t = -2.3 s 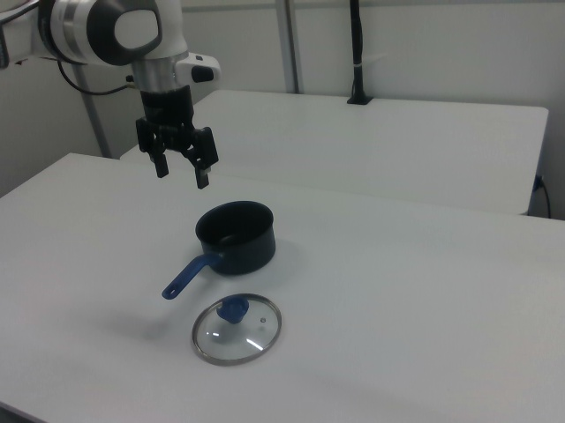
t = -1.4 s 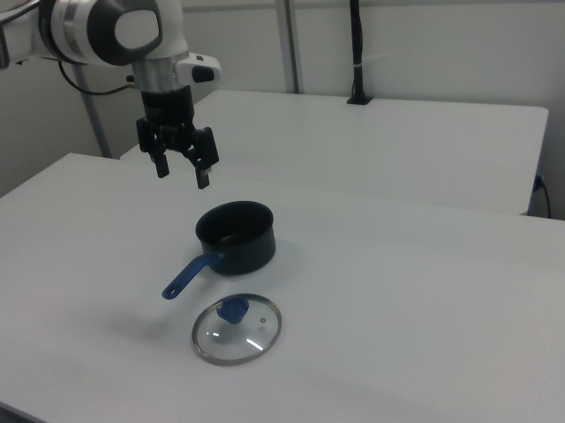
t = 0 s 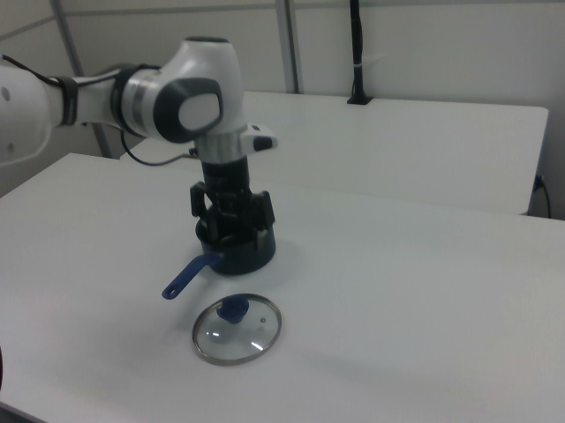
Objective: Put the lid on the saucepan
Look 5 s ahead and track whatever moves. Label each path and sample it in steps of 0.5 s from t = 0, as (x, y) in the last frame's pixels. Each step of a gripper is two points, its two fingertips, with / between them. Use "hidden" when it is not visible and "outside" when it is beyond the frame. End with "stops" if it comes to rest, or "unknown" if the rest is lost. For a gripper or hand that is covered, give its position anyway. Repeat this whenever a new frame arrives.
glass lid with blue knob: (237, 329) (237, 329) (237, 329) (238, 329) (238, 329) (239, 330) (240, 331) (257, 315) (275, 300) (289, 284) (269, 263)
gripper: (259, 246)/(217, 238) (267, 279)/(224, 273) (257, 300)/(215, 295) (259, 308)/(219, 306) (257, 312)/(222, 310) (255, 312)/(224, 310) (253, 312)/(225, 310) (266, 293)/(237, 291) (306, 284)/(277, 282) (304, 268)/(276, 263) (284, 245)/(260, 237)

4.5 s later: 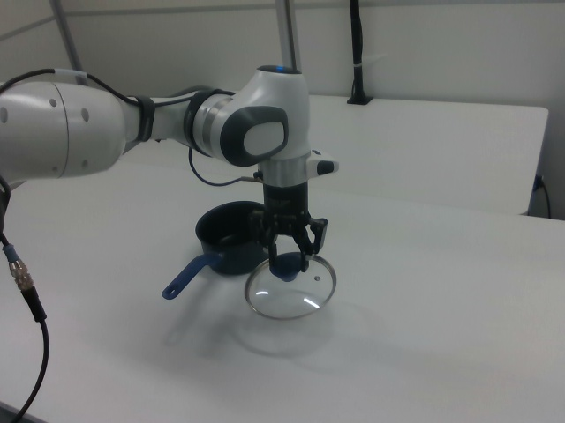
glass lid with blue knob: (290, 286) (271, 265) (252, 245) (250, 233) (246, 226) (240, 225) (235, 223) stops
gripper: (305, 269)/(277, 264) (287, 246)/(262, 239) (263, 232)/(242, 223) (256, 219)/(239, 209) (251, 214)/(235, 203) (249, 210)/(235, 198) (245, 212)/(230, 200) (242, 211)/(228, 199) (244, 208)/(230, 196) (244, 210)/(231, 198) (240, 212)/(227, 200)

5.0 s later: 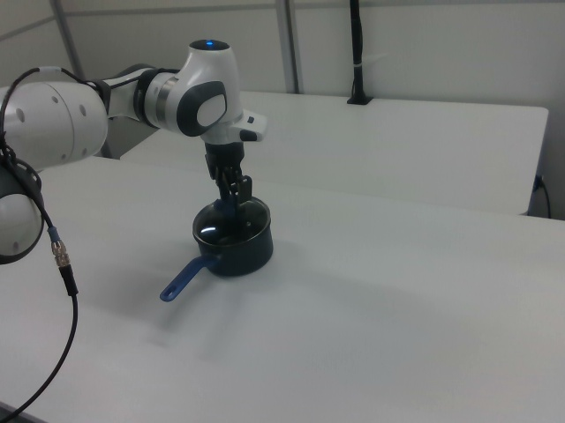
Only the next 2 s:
gripper: (241, 212)/(227, 200) (240, 213)/(226, 201) (242, 214)/(228, 204) (246, 221)/(224, 206) (218, 199)/(191, 187)

